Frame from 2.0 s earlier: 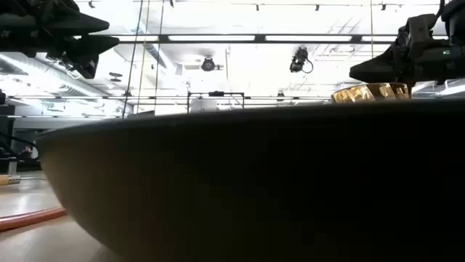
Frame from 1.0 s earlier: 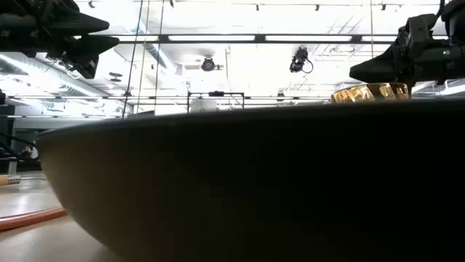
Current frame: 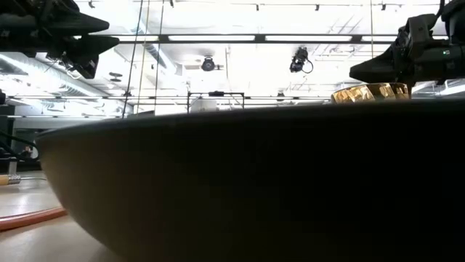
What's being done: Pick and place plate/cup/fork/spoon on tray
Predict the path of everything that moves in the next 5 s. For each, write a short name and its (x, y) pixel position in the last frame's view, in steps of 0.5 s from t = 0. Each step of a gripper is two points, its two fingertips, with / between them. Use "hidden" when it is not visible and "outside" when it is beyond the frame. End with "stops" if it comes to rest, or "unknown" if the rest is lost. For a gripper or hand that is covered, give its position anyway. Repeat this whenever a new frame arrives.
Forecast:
robot's left gripper: (118, 41)/(109, 27) (118, 41)/(108, 26) (118, 41)/(109, 26) (118, 40)/(108, 26) (118, 41)/(108, 26) (118, 41)/(108, 26) (118, 41)/(108, 27) (120, 32)/(111, 18) (120, 51)/(124, 40) (105, 61)/(112, 53) (150, 56)/(151, 43)
robot's right gripper: (355, 80)/(355, 84) (355, 80)/(355, 84) (355, 80)/(355, 84) (355, 80)/(355, 84) (355, 80)/(355, 84) (355, 80)/(355, 84) (355, 80)/(355, 84) (355, 80)/(355, 84) (357, 67)/(356, 72) (364, 67)/(362, 74) (364, 81)/(362, 85)

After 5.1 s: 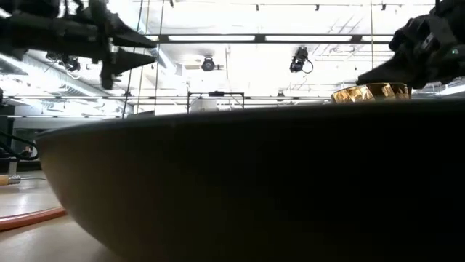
amber textured cup: (371, 138) (371, 138) (371, 138) (371, 138) (371, 138) (371, 138) (369, 138) (363, 138) (355, 129) (350, 100) (311, 106)
robot's left gripper: (160, 57)/(161, 44) (212, 48)/(215, 33) (272, 50)/(279, 34) (321, 60)/(333, 41) (329, 84)/(348, 64) (330, 97)/(349, 82) (327, 110)/(346, 98) (332, 115)/(344, 107) (333, 113)/(335, 112) (338, 83)/(339, 82) (296, 98)/(297, 98)
robot's right gripper: (365, 91)/(363, 95) (379, 125)/(379, 129) (371, 124)/(371, 127) (363, 109)/(363, 112) (361, 104)/(361, 107) (360, 103)/(360, 106) (360, 103)/(360, 106) (359, 101)/(359, 104) (359, 101)/(359, 104) (359, 101)/(359, 104) (355, 93)/(355, 96)

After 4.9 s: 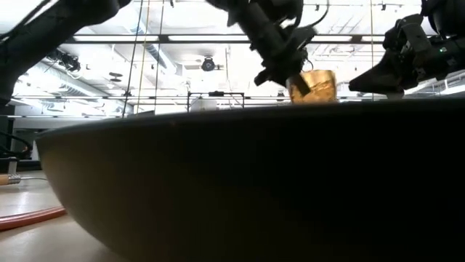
amber textured cup: (314, 100) (298, 126) (297, 139) (304, 144) (304, 145) (306, 145) (310, 146) stops
robot's left gripper: (303, 95)/(304, 94) (289, 111)/(290, 111) (290, 128)/(291, 128) (286, 115)/(293, 112) (269, 129)/(273, 127) (291, 142)/(297, 142) (288, 125)/(292, 124) (263, 118)/(264, 118) (247, 108)/(243, 108) (222, 105)/(210, 108) (179, 110)/(176, 108)
robot's right gripper: (355, 94)/(355, 97) (353, 89)/(353, 93) (352, 85)/(352, 89) (352, 85)/(352, 89) (352, 85)/(352, 89) (352, 84)/(352, 88) (352, 83)/(352, 87) (355, 54)/(353, 59) (358, 51)/(356, 56) stops

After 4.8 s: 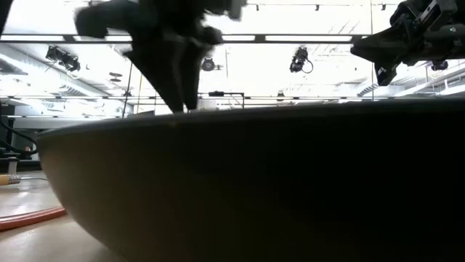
dark round plate: (270, 182) (270, 182) (270, 182) (273, 184) (277, 190) (320, 80) (303, 75) (278, 99) (267, 127) stops
robot's left gripper: (191, 109)/(180, 113) (213, 125)/(221, 119) (231, 153)/(244, 146) (228, 167)/(233, 165) (235, 167)/(235, 167) (252, 111)/(252, 111) (247, 111)/(247, 111) (235, 119)/(235, 119) (227, 136)/(227, 136) stops

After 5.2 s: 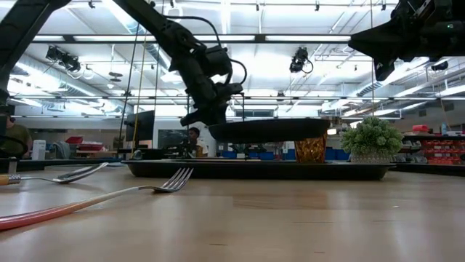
dark round plate: (269, 130) (265, 151) (273, 156) (281, 159) (283, 159) (283, 159) (285, 159) stops
robot's left gripper: (228, 137)/(228, 136) (222, 146)/(222, 146) (226, 152)/(229, 152) (218, 151)/(224, 147) (209, 150)/(209, 151) (205, 150)/(204, 151) (218, 159)/(217, 160) (194, 143)/(193, 141) (172, 130)/(179, 125) (168, 129)/(184, 126) (136, 172)/(164, 172)
robot's right gripper: (355, 47)/(353, 53) (356, 45)/(353, 51) (356, 43)/(353, 49) (356, 43)/(353, 48) (358, 41)/(355, 48) (358, 34)/(355, 40) (358, 34)/(355, 40) (359, 33)/(355, 39) (361, 32)/(357, 38) stops

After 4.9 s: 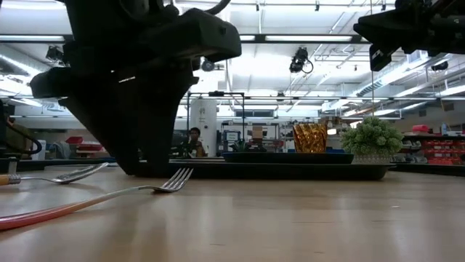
fork with red handle: (91, 201) (91, 201) (97, 198) (129, 166) (162, 134) (191, 116) (183, 144) (185, 161) (194, 163) stops
robot's left gripper: (136, 172)/(162, 172) (121, 201)/(142, 204) (130, 203)/(134, 204) (123, 172)/(124, 172) (165, 107)/(166, 107) (196, 118)/(197, 119) (181, 143)/(182, 144) (197, 160)/(198, 161) (200, 161)/(203, 161) (194, 154)/(204, 152) (98, 121)/(101, 119)
robot's right gripper: (362, 30)/(358, 36) (362, 30)/(358, 36) (362, 30)/(358, 36) (363, 29)/(359, 35) (363, 26)/(359, 32) (363, 25)/(359, 31) (364, 25)/(359, 31) (364, 23)/(359, 29) (370, 17)/(364, 24) stops

